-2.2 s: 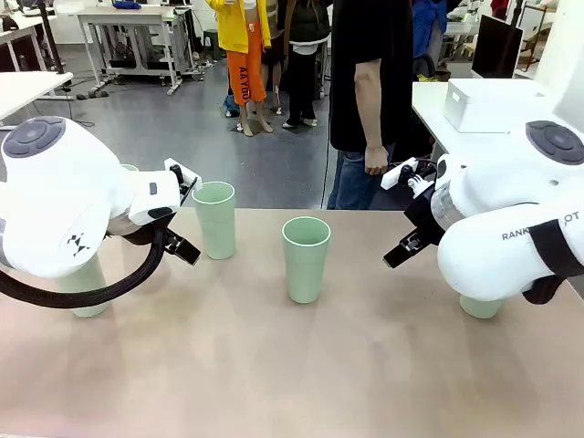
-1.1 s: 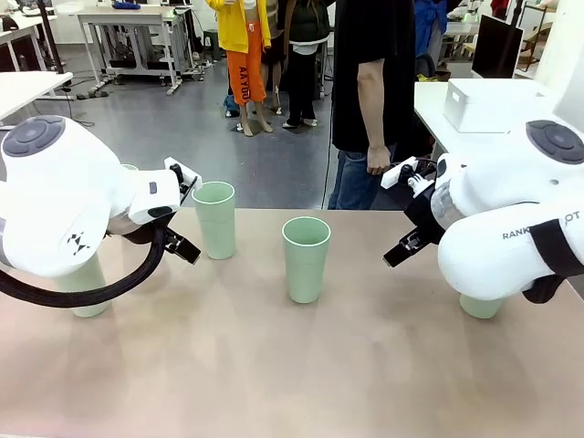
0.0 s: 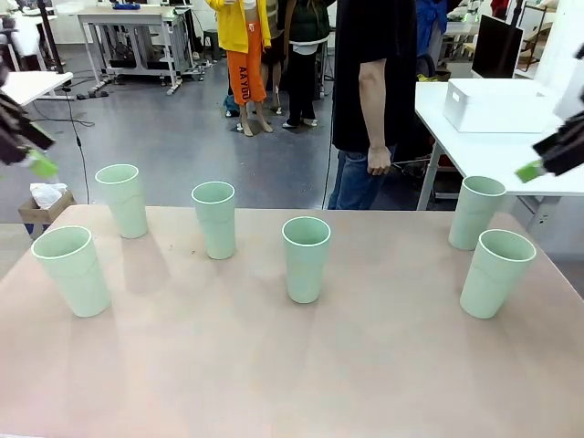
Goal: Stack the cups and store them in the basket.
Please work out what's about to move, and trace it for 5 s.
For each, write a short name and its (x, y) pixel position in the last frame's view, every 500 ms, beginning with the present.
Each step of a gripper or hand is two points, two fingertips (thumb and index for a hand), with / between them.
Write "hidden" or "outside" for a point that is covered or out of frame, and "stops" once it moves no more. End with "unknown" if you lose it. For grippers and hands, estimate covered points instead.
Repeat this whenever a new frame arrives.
hand on the left: (390, 170)/(385, 173) (390, 170)/(385, 173) (390, 170)/(385, 173) (388, 170)/(383, 173) (390, 170)/(385, 173) (389, 170)/(384, 173) (389, 170)/(385, 173) (385, 168)/(380, 171) (366, 167)/(362, 171) (339, 174)/(334, 177) (312, 182)/(306, 184)
robot's left gripper: (51, 174)/(51, 147) outside outside outside stops
robot's right gripper: (534, 155)/(517, 177) outside outside outside outside stops

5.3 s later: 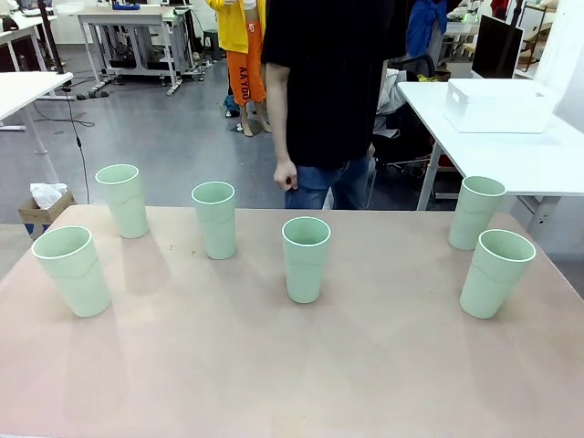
hand on the left: (296, 186)/(289, 188) (260, 198)/(253, 200) (248, 200)/(241, 203) (243, 201)/(238, 203) (245, 204)/(239, 206) (248, 203)/(241, 205) (254, 199)/(246, 201) stops
hand on the right: (369, 155)/(370, 158) (356, 174)/(360, 176) (348, 188)/(352, 189) (345, 197)/(349, 199) (357, 197)/(360, 199) (353, 197)/(357, 199) (351, 199)/(356, 201) stops
robot's right gripper: outside outside outside outside outside outside outside outside (566, 160)/(581, 176) (560, 178)/(574, 194) (555, 175)/(570, 191)

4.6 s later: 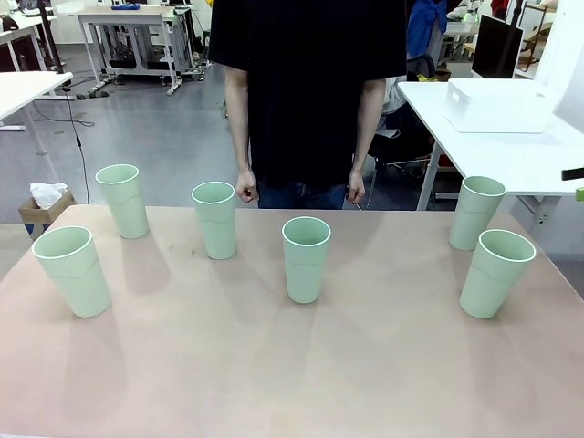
robot's left gripper: outside outside outside outside outside outside/(2, 222) outside/(20, 241) (4, 276)/(29, 246) (17, 276)/(44, 245) (22, 273)/(50, 243) (26, 274)/(54, 243)
robot's right gripper: (561, 177)/(576, 193) (544, 177)/(559, 192) (514, 179)/(530, 195) (502, 186)/(517, 203) (497, 192)/(511, 208) (497, 193)/(511, 209) (490, 195)/(503, 211) (487, 194)/(501, 210) (485, 196)/(498, 212) (480, 197)/(492, 215) (475, 201)/(487, 218)

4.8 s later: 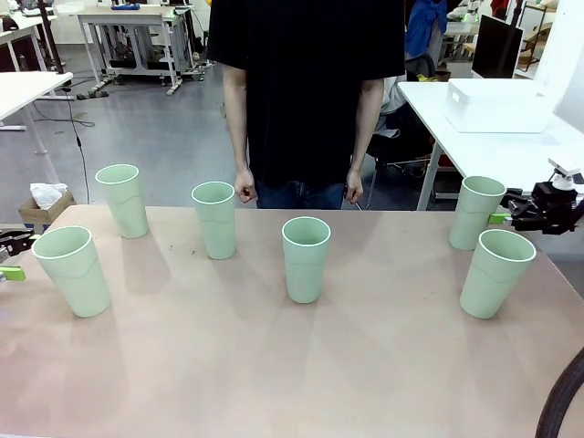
light green cup: (74, 271) (74, 271) (74, 271) (74, 271) (75, 275) (75, 278) (75, 280) (75, 280) (76, 285) (77, 286) (79, 289)
robot's left gripper: (25, 274)/(53, 244) (30, 272)/(58, 240) (43, 277)/(69, 245) (51, 291)/(78, 259) (57, 300)/(81, 266) (63, 310)/(86, 277) (66, 310)/(89, 278) (71, 309)/(94, 277) (77, 311)/(99, 279) (78, 307)/(100, 275) (83, 310)/(106, 278)
robot's right gripper: (476, 199)/(489, 217) (473, 202)/(486, 219) (472, 203)/(484, 221) (469, 206)/(481, 223) (467, 207)/(480, 224) (468, 207)/(480, 224) (468, 207)/(480, 224) (464, 206)/(475, 222) (459, 206)/(470, 222) (459, 202)/(468, 217) (459, 201)/(467, 215)

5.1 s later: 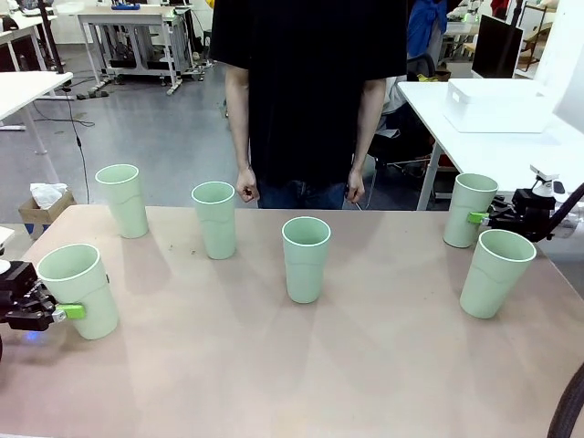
light green cup: (79, 290) (79, 290) (79, 290) (68, 252) (59, 219) (72, 210) (89, 206) (104, 205) (112, 214) (127, 216) (103, 199)
light green cup: (469, 210) (468, 209) (468, 209) (474, 191) (483, 168) (486, 178) (487, 196) (491, 208) (503, 200) stops
robot's left gripper: (86, 310)/(107, 280) (96, 302)/(107, 285) (86, 308)/(107, 280) (77, 274)/(98, 245) (70, 240)/(92, 209) (75, 208)/(94, 177) (110, 216)/(131, 187) (116, 224)/(136, 196) (125, 237)/(146, 209) (141, 240)/(160, 212) (118, 219)/(137, 192)
robot's right gripper: (458, 201)/(466, 214) (455, 203)/(459, 210) (458, 201)/(465, 214) (460, 187)/(469, 200) (470, 158)/(479, 172) (472, 151)/(481, 169) (459, 181)/(469, 201) (471, 197)/(485, 222) (481, 184)/(500, 211) stops

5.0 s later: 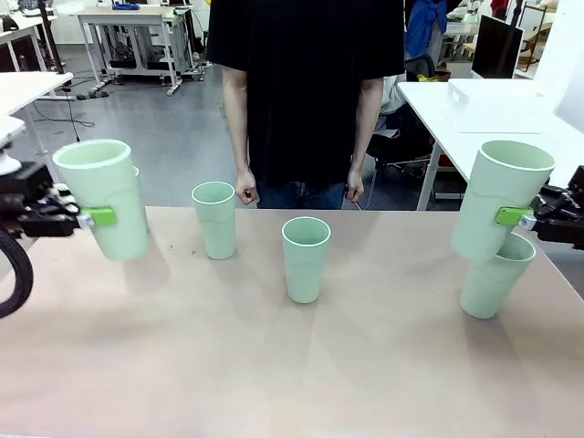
light green cup: (103, 199) (86, 179) stops
light green cup: (215, 219) (215, 219) (215, 219) (215, 219) (215, 219) (215, 219) (215, 219) (215, 220) (177, 162) (130, 89) (82, 16)
light green cup: (495, 273) (495, 273) (495, 273) (495, 273) (495, 273) (495, 273) (495, 273) (495, 273) (501, 204) (508, 119) (515, 33)
hand on the left: (257, 200)/(250, 203) (257, 200)/(250, 203) (257, 200)/(250, 203) (257, 200)/(250, 203) (257, 200)/(250, 203) (256, 200)/(245, 202) (248, 200)/(222, 199) (241, 201)/(198, 196) (204, 143)/(155, 139) (159, 72)/(107, 70) (115, 0)/(59, 0)
hand on the right: (349, 199)/(354, 201) (349, 200)/(354, 202) (349, 200)/(354, 202) (349, 200)/(354, 202) (349, 200)/(354, 202) (359, 203)/(369, 206) (412, 221)/(445, 225) (466, 239)/(521, 244) (478, 173)/(543, 177) (481, 87)/(551, 89) (484, 0)/(558, 0)
robot's left gripper: (118, 219)/(137, 192) (96, 193)/(117, 167) stops

